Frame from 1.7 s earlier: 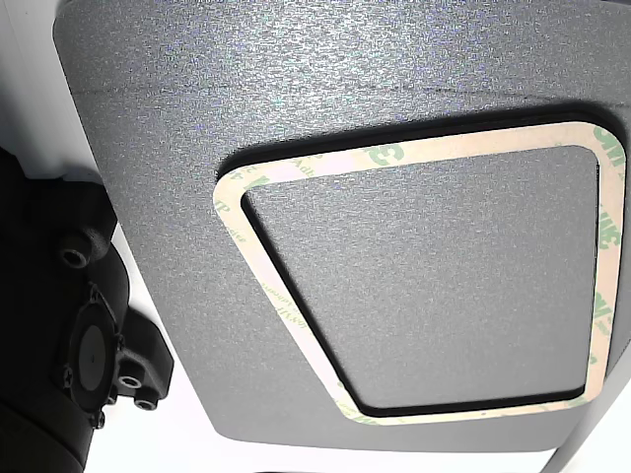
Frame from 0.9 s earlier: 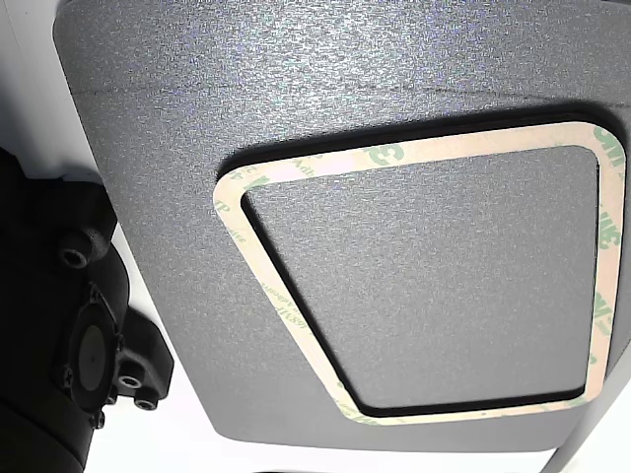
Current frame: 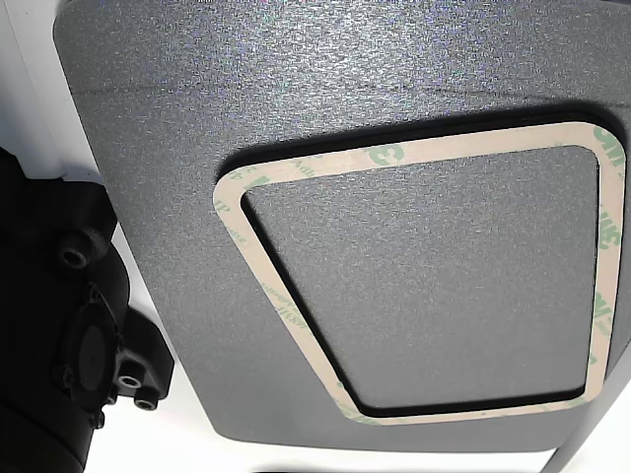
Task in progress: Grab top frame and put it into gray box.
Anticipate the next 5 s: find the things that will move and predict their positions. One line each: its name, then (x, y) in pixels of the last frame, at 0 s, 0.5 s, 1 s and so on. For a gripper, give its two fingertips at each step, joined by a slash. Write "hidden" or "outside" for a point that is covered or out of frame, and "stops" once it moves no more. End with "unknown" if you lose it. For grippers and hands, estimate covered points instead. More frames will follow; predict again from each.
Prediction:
black robot gripper: outside outside outside outside outside (616, 389)/(629, 419) (624, 338)/(629, 370) (618, 293)/(629, 324) (591, 255)/(629, 284) (569, 224)/(629, 250) (567, 218)/(629, 243)

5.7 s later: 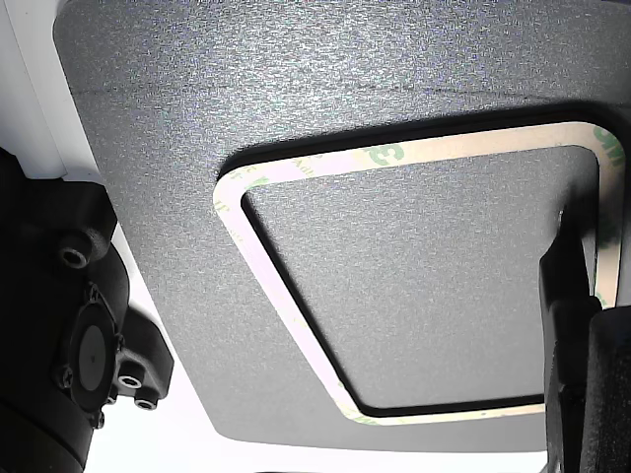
black frame with adhesive backing: (437, 271) (451, 274) (464, 277) (461, 374) (458, 471) hidden hidden hidden hidden hidden hidden
black robot gripper: (563, 209)/(629, 233) (589, 213)/(629, 228) (615, 218)/(629, 224) outside outside outside outside outside outside outside outside

